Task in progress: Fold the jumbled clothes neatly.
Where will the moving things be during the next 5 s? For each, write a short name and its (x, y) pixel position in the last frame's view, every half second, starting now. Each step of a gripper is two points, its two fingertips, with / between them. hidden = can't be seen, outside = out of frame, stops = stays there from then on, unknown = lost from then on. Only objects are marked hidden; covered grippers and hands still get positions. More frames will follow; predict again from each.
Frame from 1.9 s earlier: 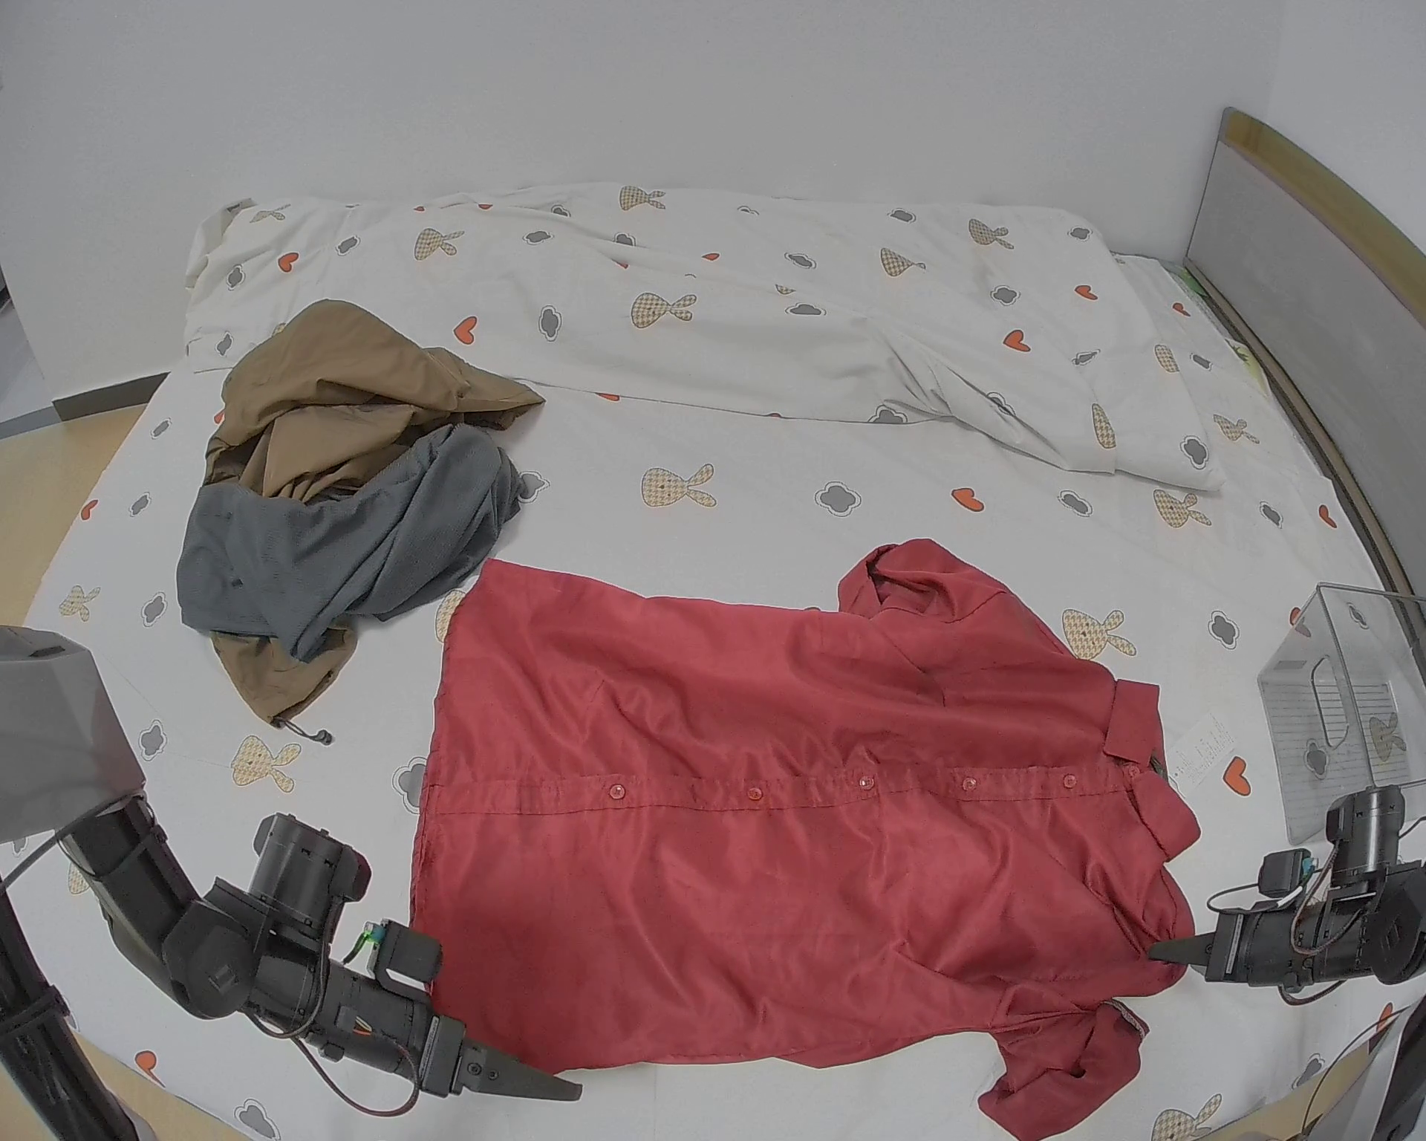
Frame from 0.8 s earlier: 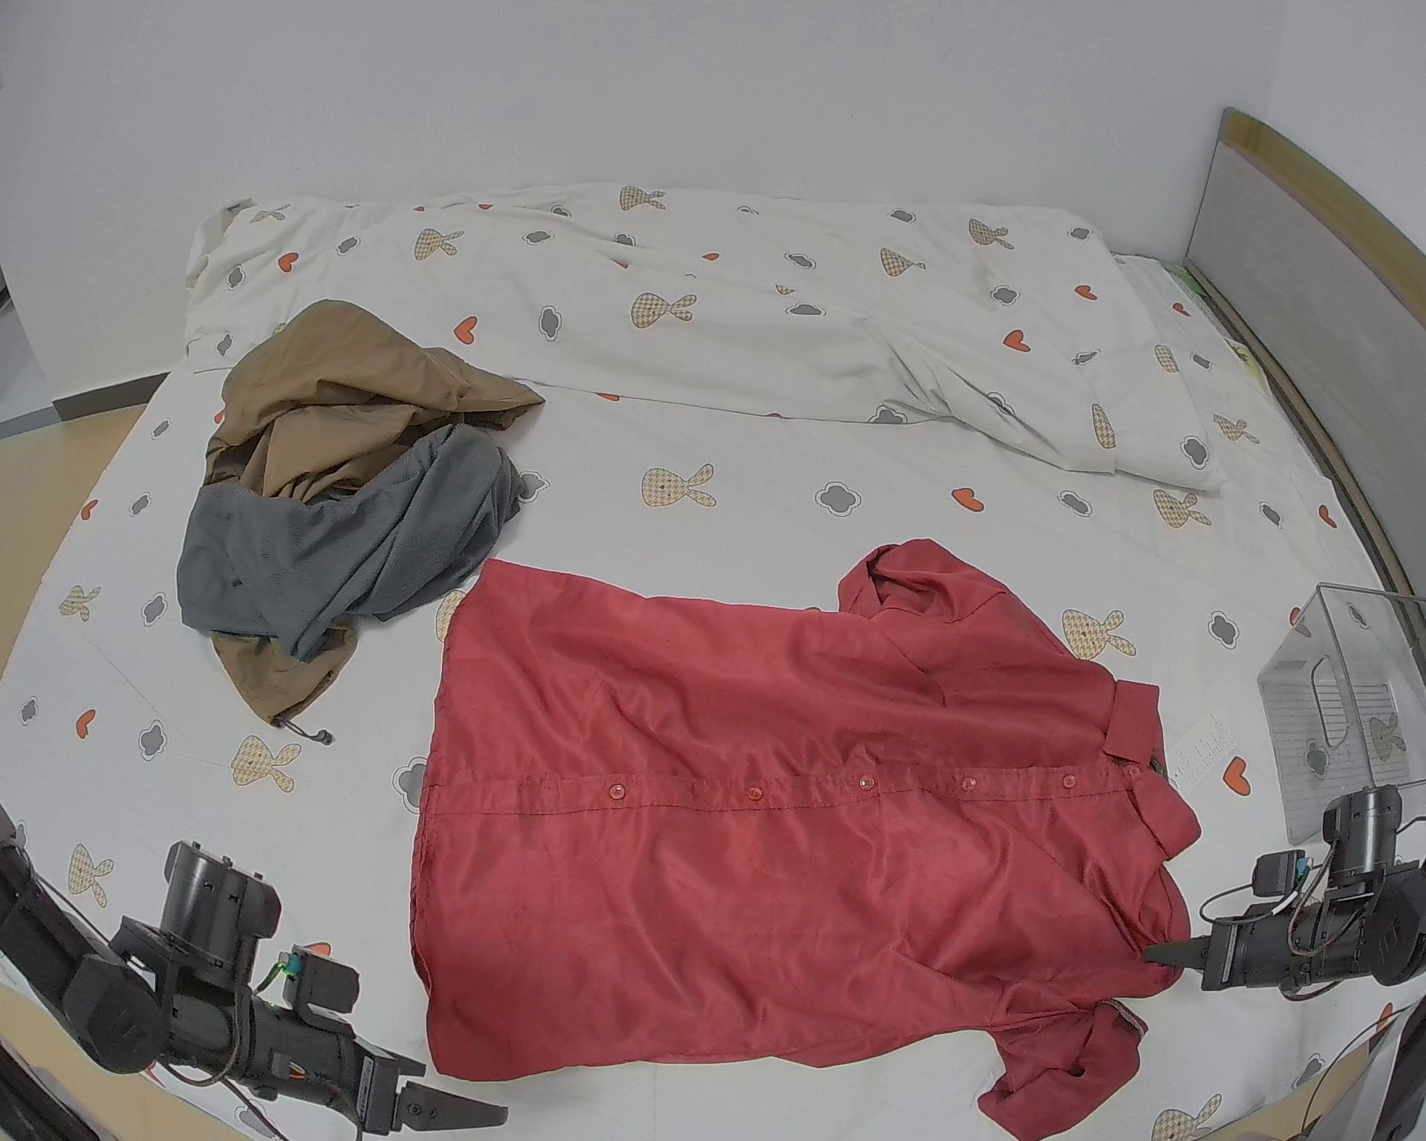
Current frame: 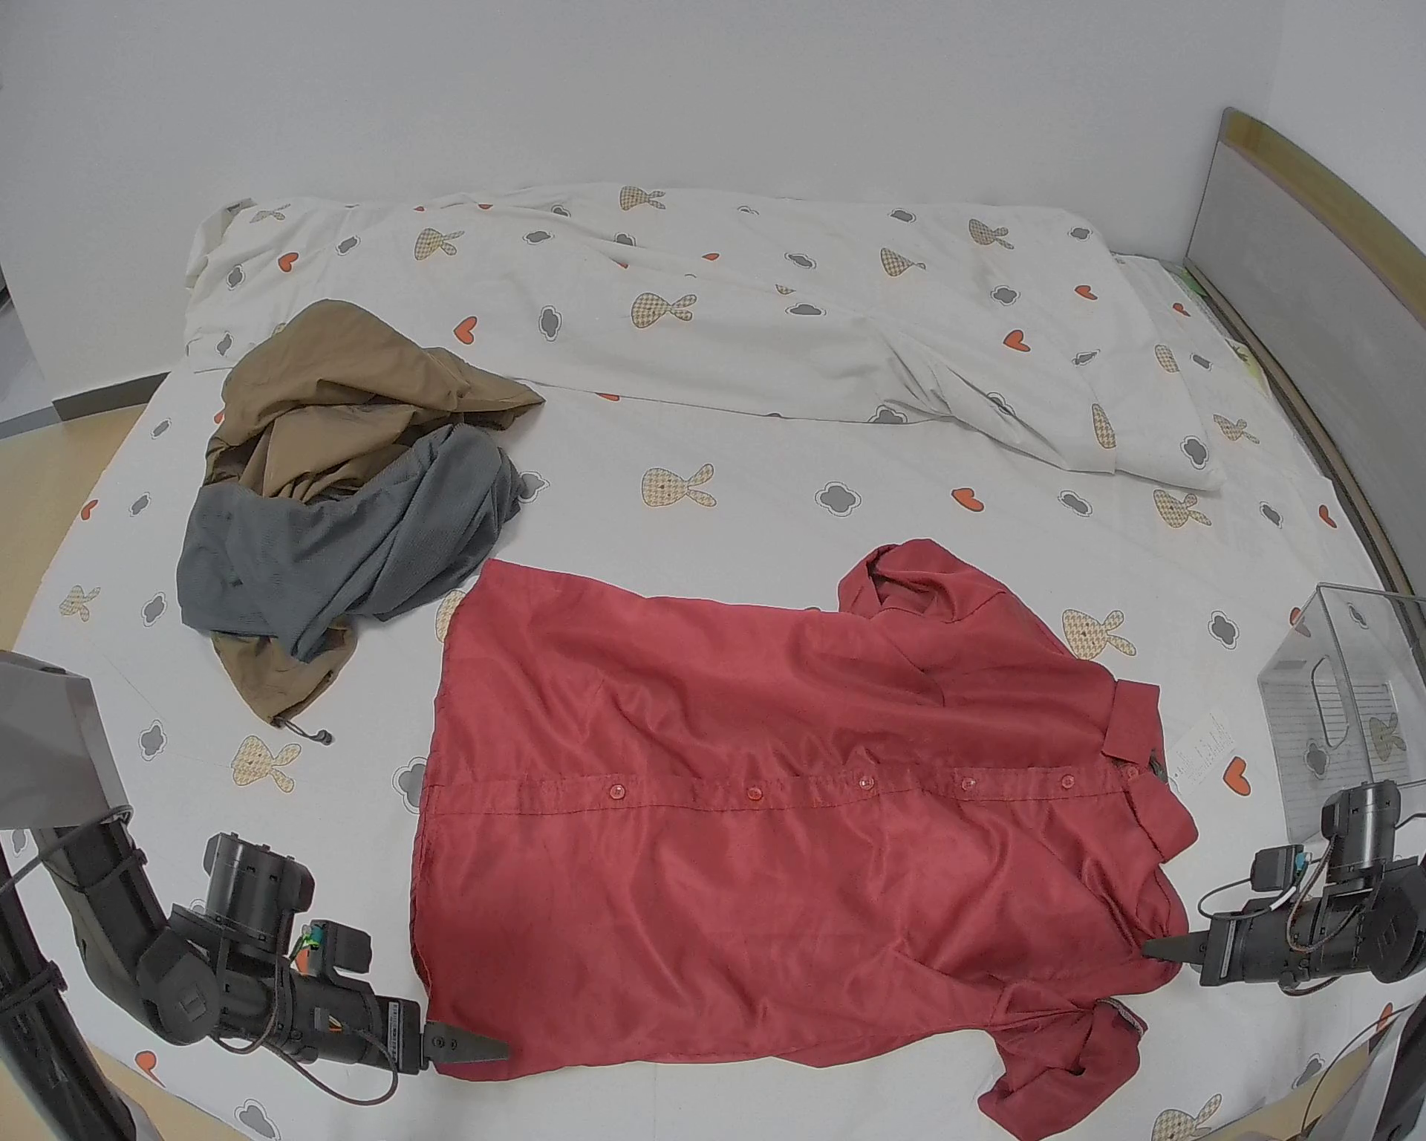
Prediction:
robot's left gripper: (429, 1033)/(508, 1045) (470, 1045)/(474, 1046) (442, 1054)/(446, 1054) (417, 1069)/(428, 1070) (382, 1052)/(460, 1059) (404, 978)/(485, 990) (412, 873)/(495, 880) (401, 890)/(484, 899) (402, 910)/(485, 918) (408, 925)/(491, 935) (410, 929)/(493, 939)
robot's right gripper: (1147, 945)/(1150, 944) (1148, 944)/(1151, 943) (1149, 949)/(1152, 948) (1143, 962)/(1148, 962) (1139, 946)/(1192, 949) (1092, 1021)/(1154, 989) (1051, 1079)/(1135, 1024) (1052, 1093)/(1118, 1047) (1070, 1088)/(1076, 1084) (1092, 1116)/(1097, 1113) outside/(1083, 1137)

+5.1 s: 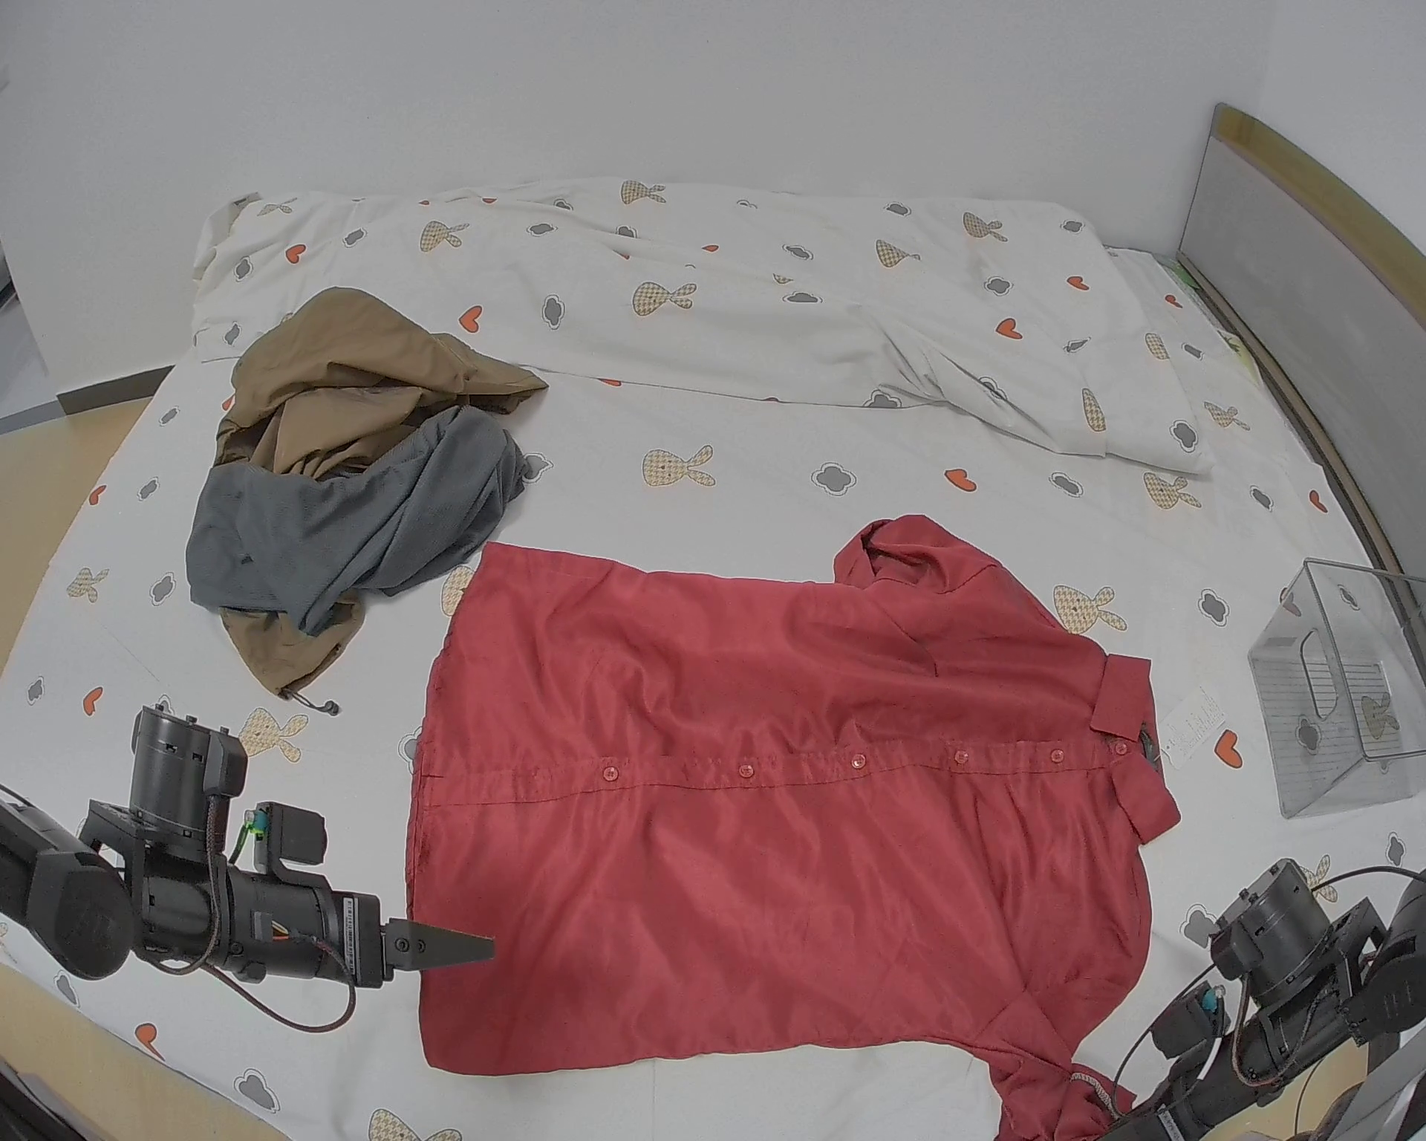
red button-up shirt: (778, 811) (778, 816) (778, 816) (778, 817) (778, 818) (778, 790) (778, 762) (776, 752) stops
robot's right gripper: outside outside/(1090, 1123) (1057, 1095)/(1113, 1048) outside/(1056, 1102) outside/(1021, 1137) (1067, 1061)/(1109, 1012) (1073, 1081)/(1141, 1029) (1027, 1041)/(1096, 990) (969, 1109)/(1036, 1054) (959, 1093)/(1008, 1041) (901, 1081)/(954, 1031)

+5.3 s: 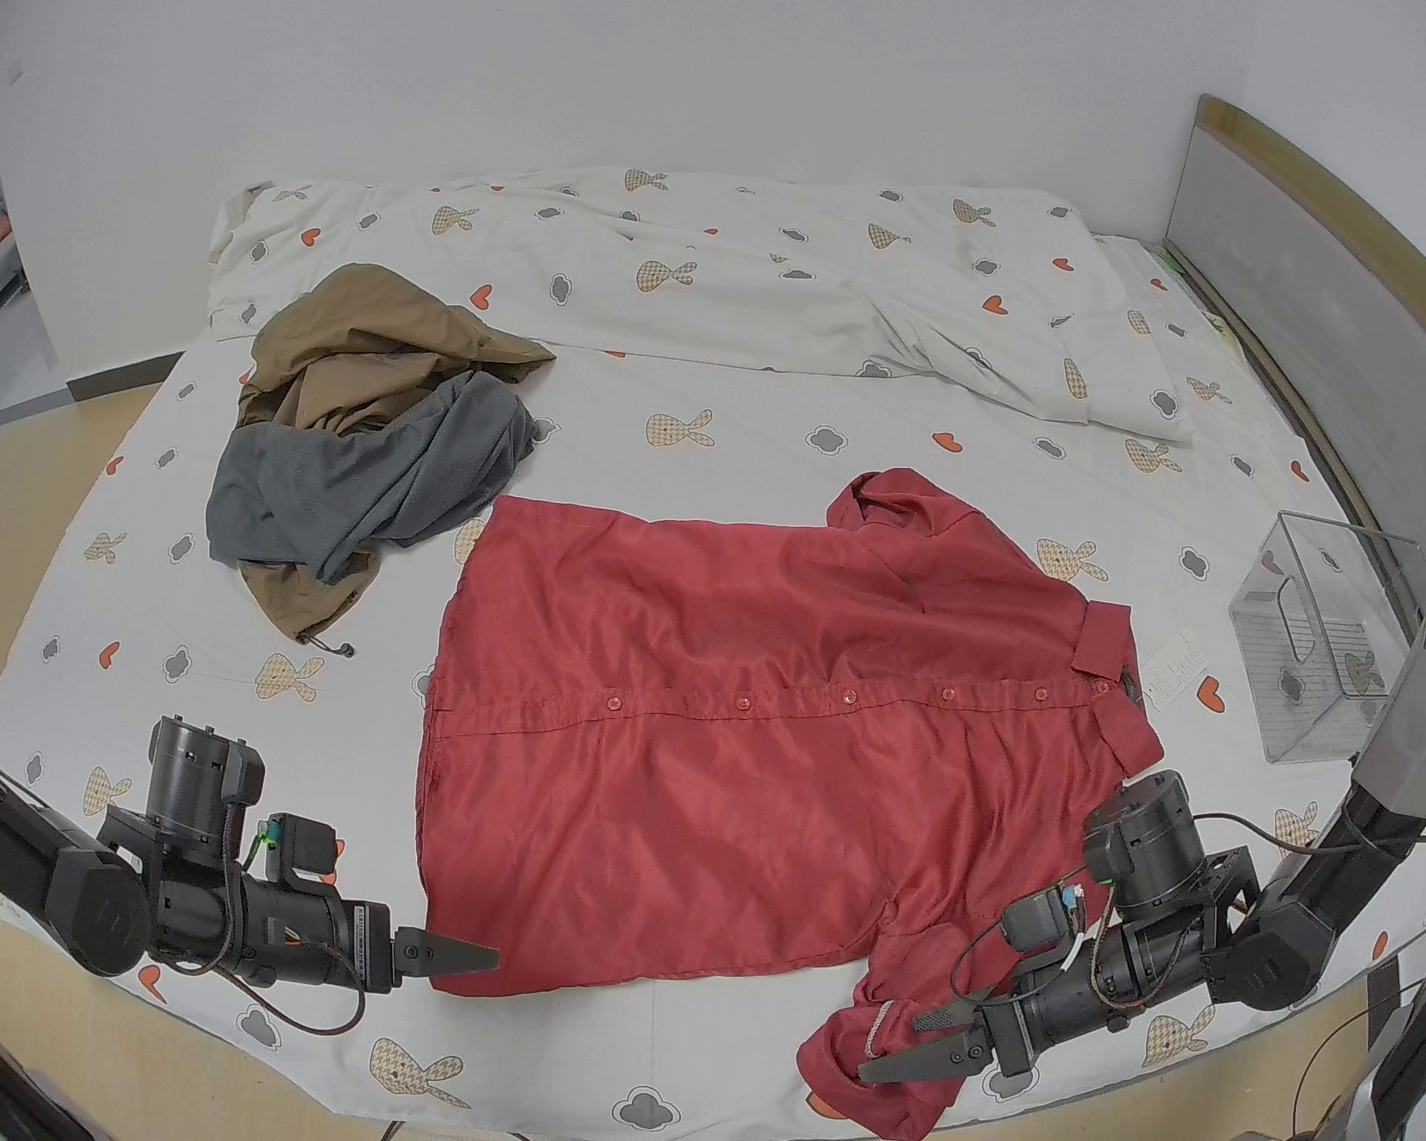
robot's right gripper: (861, 1065)/(917, 1018) (976, 957)/(1005, 939) (1009, 1001)/(1070, 980) (1003, 1026)/(1067, 1007) (988, 979)/(1037, 967) (1030, 1002)/(1034, 1001) (1093, 979)/(1097, 979) (1093, 979)/(1098, 979) (1033, 1047)/(1096, 1027) (991, 1078)/(1057, 1047) (1016, 1079)/(1022, 1076)

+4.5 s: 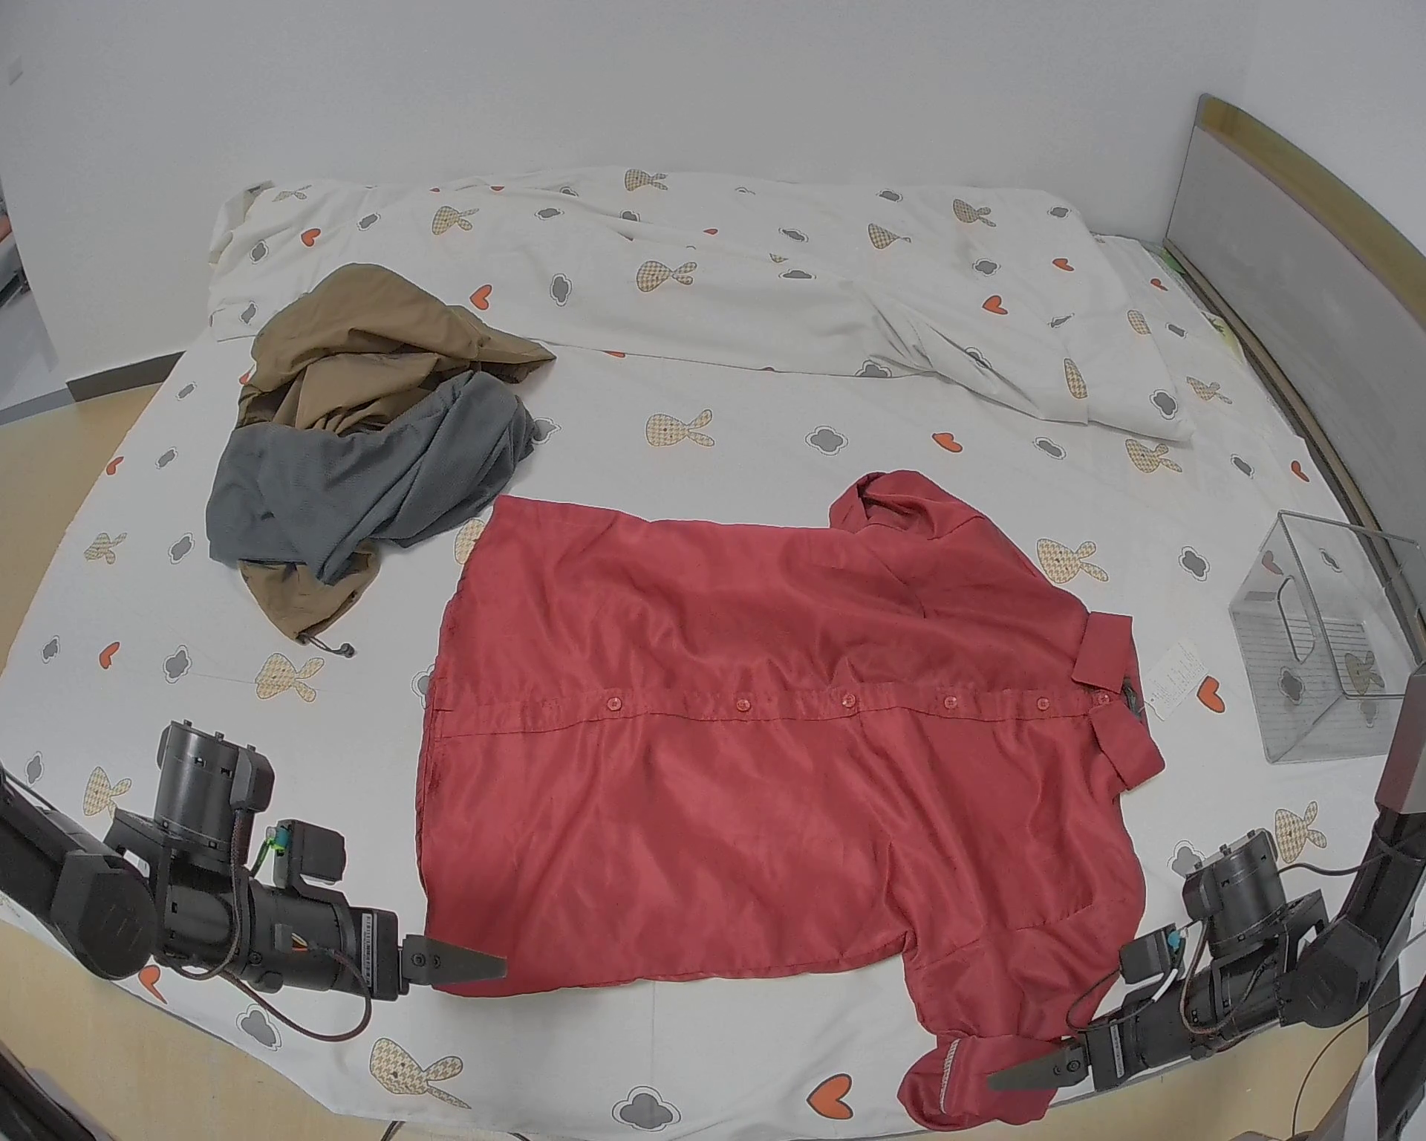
robot's left gripper: (421, 948)/(504, 958) (420, 947)/(504, 957) (420, 948)/(504, 958) (421, 948)/(505, 958) (400, 915)/(499, 959) (418, 917)/(523, 957) (450, 947)/(545, 955) (485, 967)/(489, 968) (422, 962)/(427, 962) (399, 956)/(403, 956) (349, 936)/(441, 933)
robot's right gripper: (991, 1078)/(1057, 1047) (1016, 1079)/(1022, 1076) (1026, 1109)/(1031, 1106) (1005, 1112)/(1062, 1081) (1079, 999)/(1129, 986) (1128, 921)/(1166, 919) (1136, 876)/(1171, 874) (1138, 860)/(1173, 861) (1134, 866)/(1169, 868) (1131, 870)/(1167, 875) (1141, 847)/(1180, 859)

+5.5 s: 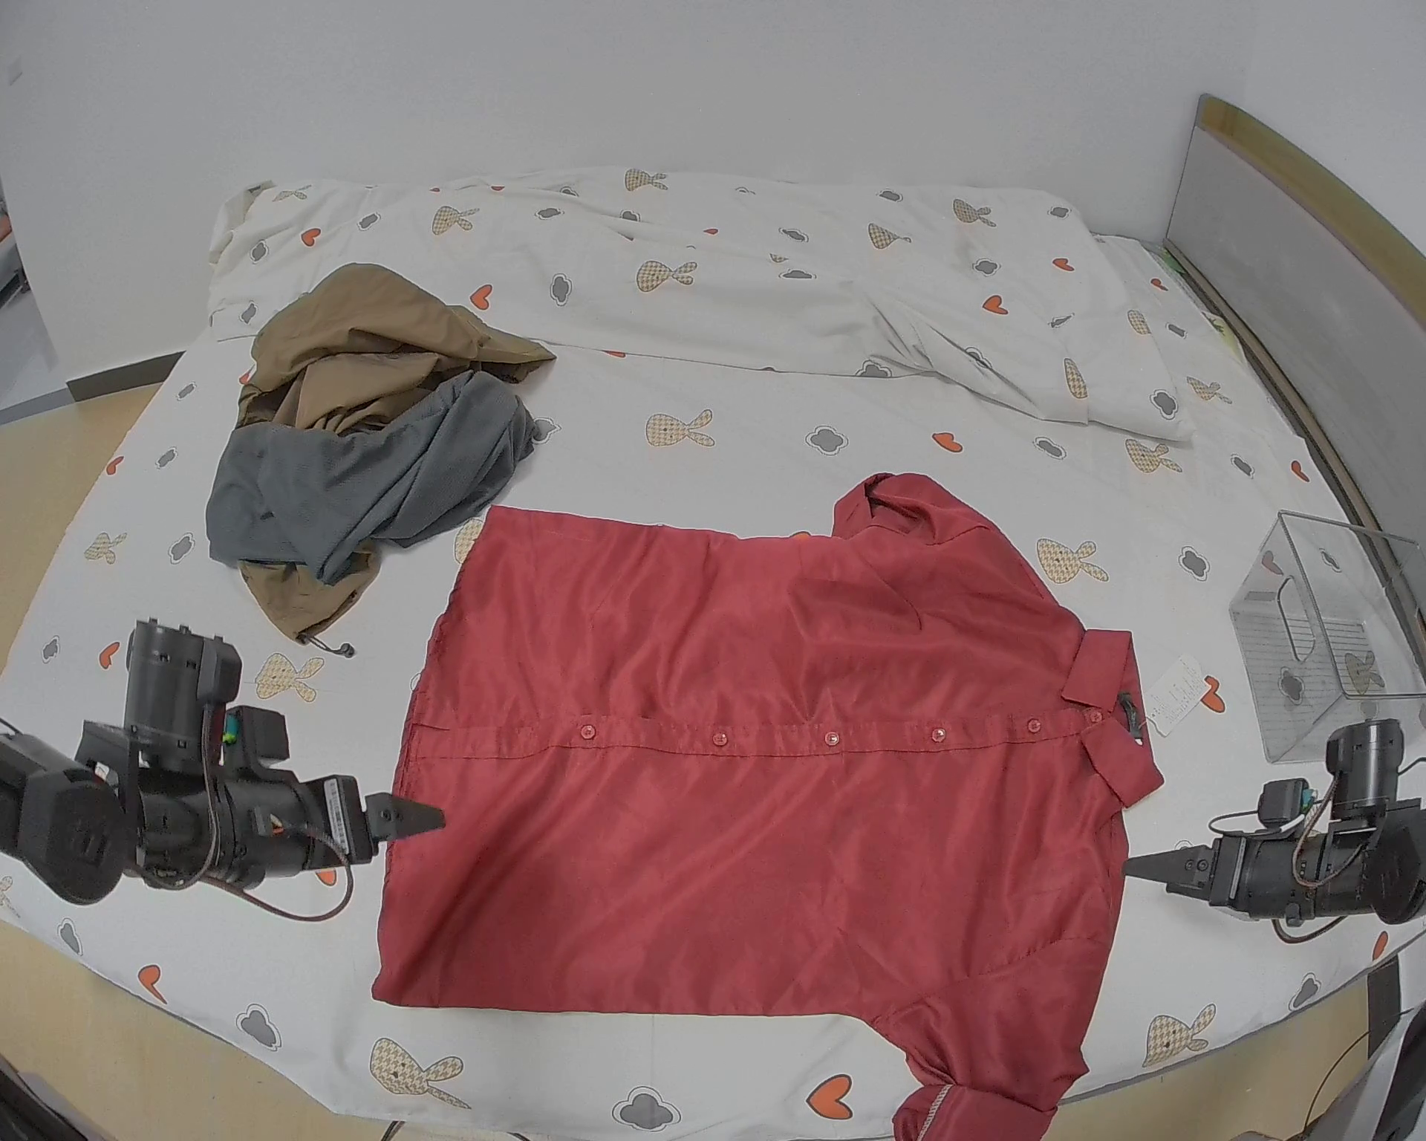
robot's left gripper: (349, 830)/(445, 811) (470, 828)/(557, 805) (495, 878)/(579, 857) (498, 890)/(582, 868) (500, 894)/(584, 872) (489, 905)/(576, 883) (476, 911)/(563, 888) (468, 910)/(554, 885) (465, 911)/(551, 886) (464, 911)/(550, 886) (440, 919)/(528, 898)
robot's right gripper: (1128, 860)/(1173, 880) (1090, 864)/(1137, 883) (1102, 845)/(1143, 870) (1093, 838)/(1132, 866) (1113, 853)/(1116, 855) (1146, 841)/(1147, 843) (1133, 841)/(1154, 860) (1122, 834)/(1159, 867) (1143, 856)/(1145, 858) (1171, 846)/(1173, 848) (1172, 867)/(1174, 869)

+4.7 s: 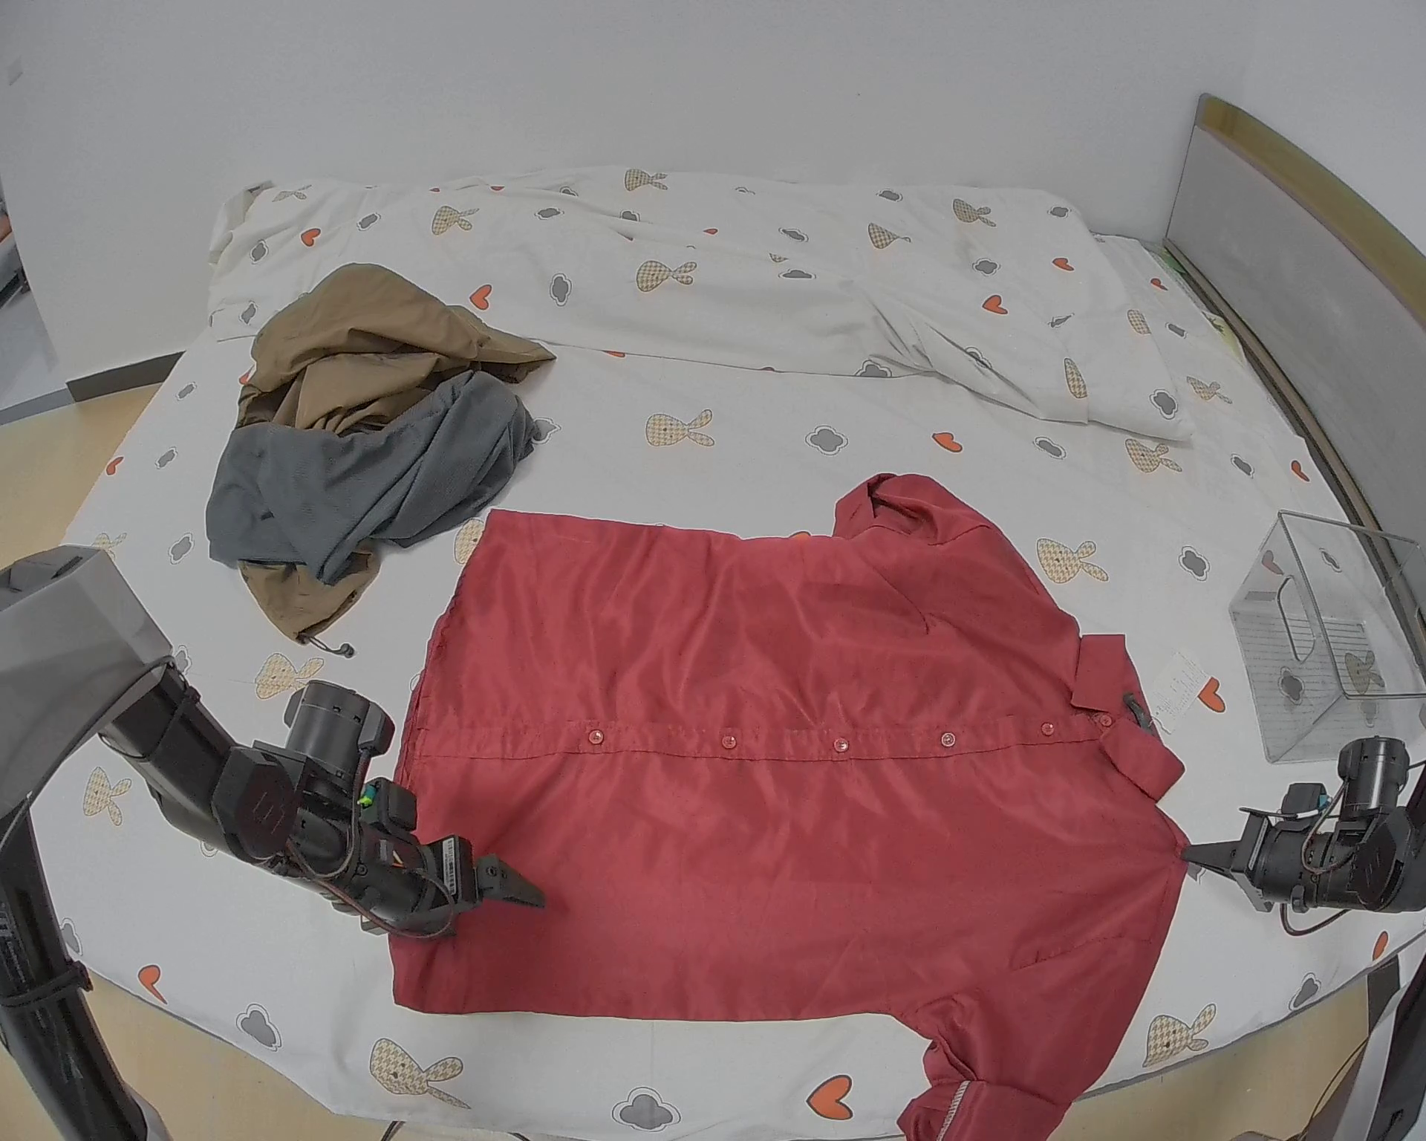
red button-up shirt: (787, 787) (786, 788) (785, 788) (784, 789) (784, 794) (785, 811) (785, 835) (786, 858) (787, 869) stops
robot's left gripper: (454, 919)/(540, 893) (438, 915)/(526, 894) (411, 864)/(501, 834) (378, 659)/(463, 582) (412, 664)/(500, 586) (429, 681)/(519, 608) (435, 690)/(527, 618) (435, 698)/(527, 631) (437, 707)/(530, 643) (447, 710)/(540, 648) (450, 715)/(543, 654)
robot's right gripper: (1188, 848)/(1190, 850) (1167, 864)/(1175, 870) (1213, 750)/(1246, 788) (1153, 562)/(1183, 621) (1094, 536)/(1126, 594) (1085, 566)/(1124, 616) (1071, 574)/(1117, 621) (1041, 554)/(1088, 597) (1027, 569)/(1072, 608) (1009, 599)/(1055, 638) (1039, 611)/(1042, 613)

